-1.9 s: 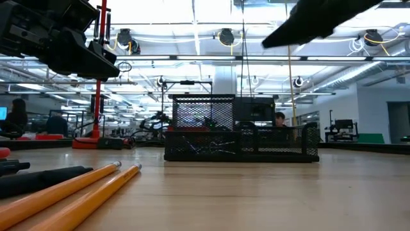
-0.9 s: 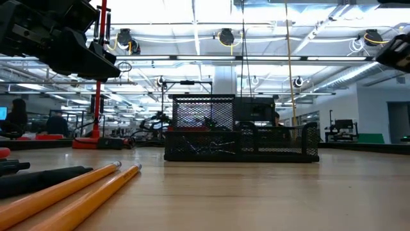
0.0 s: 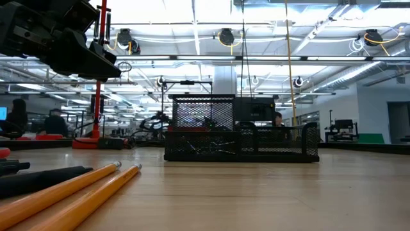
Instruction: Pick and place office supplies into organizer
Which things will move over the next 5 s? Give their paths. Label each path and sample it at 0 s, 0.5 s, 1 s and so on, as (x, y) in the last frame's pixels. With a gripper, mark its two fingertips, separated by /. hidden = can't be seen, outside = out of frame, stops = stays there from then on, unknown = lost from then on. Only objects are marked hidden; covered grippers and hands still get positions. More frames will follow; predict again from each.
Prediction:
pink sticky note pad: hidden hidden hidden hidden hidden hidden hidden hidden (370, 93) (289, 79) (274, 105)
robot's right gripper: outside outside outside outside outside outside outside outside (348, 68)/(348, 68) (283, 64)/(283, 64) (266, 81)/(266, 81)

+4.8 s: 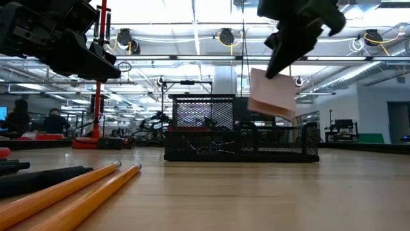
pink sticky note pad: (272, 94) (278, 127) (277, 138) (278, 147) stops
robot's left gripper: (120, 73)/(116, 72) (120, 73)/(116, 72) (120, 74)/(116, 73) (120, 74)/(116, 73) (120, 75)/(116, 73) (120, 74)/(116, 73) (118, 77)/(114, 75) (117, 79)/(113, 77) (117, 79)/(113, 78) (117, 79)/(113, 77) (115, 82)/(112, 81)
robot's right gripper: (269, 76)/(269, 76) (269, 111)/(269, 111) (265, 115)/(263, 115) (258, 105)/(253, 105) (270, 39)/(261, 47) outside outside outside/(358, 118) outside outside outside

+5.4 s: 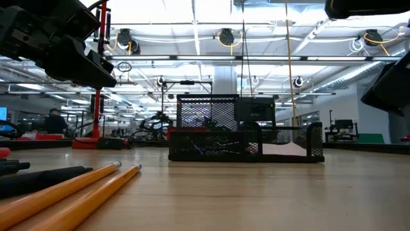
yellow eraser: hidden hidden (409, 200) (409, 203) (335, 177) (286, 163) (259, 147) (235, 128) (210, 110) (208, 119) (211, 134)
robot's left gripper: (115, 83)/(111, 81) (114, 86)/(110, 84) (113, 86)/(109, 85) (113, 87)/(109, 86) (113, 87)/(109, 86) (111, 90)/(107, 88) stops
robot's right gripper: outside outside outside outside (338, 185)/(333, 181) (304, 164)/(301, 160) (245, 97)/(244, 95) (225, 93)/(225, 91) (215, 98)/(215, 97) (218, 120)/(218, 118) (220, 133)/(220, 132)

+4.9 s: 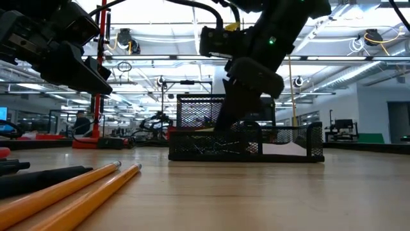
yellow eraser: (210, 132) (213, 142) (210, 144) stops
robot's left gripper: (111, 91)/(107, 89) (111, 91)/(107, 89) (111, 90)/(107, 88) (112, 89)/(108, 88) (111, 90)/(107, 89) (109, 93)/(106, 91) (89, 71)/(85, 67) (85, 64)/(83, 60) (104, 114)/(102, 109) (108, 142)/(109, 139) (98, 129)/(98, 124)
robot's right gripper: (218, 130)/(218, 129) (222, 136)/(222, 133) (206, 109)/(208, 107) (195, 20)/(194, 20) (236, 20)/(235, 20) (268, 28)/(268, 28) (277, 45)/(277, 45) (279, 49)/(279, 49) (279, 49)/(279, 49) (280, 50)/(280, 50) (280, 46)/(279, 46)

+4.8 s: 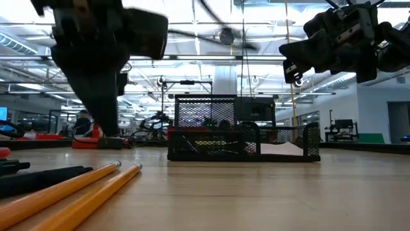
orange pencil: (85, 205) (85, 205) (85, 205) (85, 205) (85, 205) (85, 205) (85, 205) (101, 205) stops
robot's left gripper: (116, 134)/(115, 132) (98, 66)/(103, 52) outside (179, 80)/(191, 75) (166, 117)/(177, 113) (175, 121)/(189, 117) (137, 143)/(191, 134) (117, 183)/(173, 185) (134, 184)/(186, 186) (157, 187)/(204, 189) (148, 208)/(187, 221)
robot's right gripper: (280, 48)/(280, 48) (280, 38)/(279, 38) (280, 37)/(280, 37) (281, 38)/(281, 38) (279, 42)/(279, 42) (279, 47)/(279, 47) stops

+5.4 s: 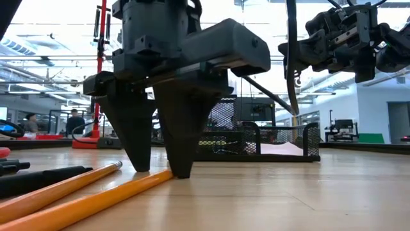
orange pencil: (92, 204) (86, 201) (85, 200) (85, 200) (85, 200) (85, 200) (85, 200) (80, 184) (156, 165) hidden hidden
orange pencil: (53, 192) (53, 192) (53, 192) (53, 192) (53, 192) (53, 192) (53, 192) (67, 179) (67, 178) (57, 174) (51, 171)
black pen: (38, 180) (38, 180) (38, 180) (38, 180) (38, 180) (38, 180) (38, 180) (27, 172) (27, 172) (25, 169) (24, 167)
robot's left gripper: (134, 197)/(165, 215) (144, 208)/(166, 217) (146, 209)/(164, 217) (152, 204)/(172, 210) (158, 200)/(181, 204) (160, 198)/(182, 203) (158, 204)/(180, 209) (167, 203)/(169, 204) (212, 148)/(214, 148) (241, 115)/(242, 115) (214, 137)/(215, 137)

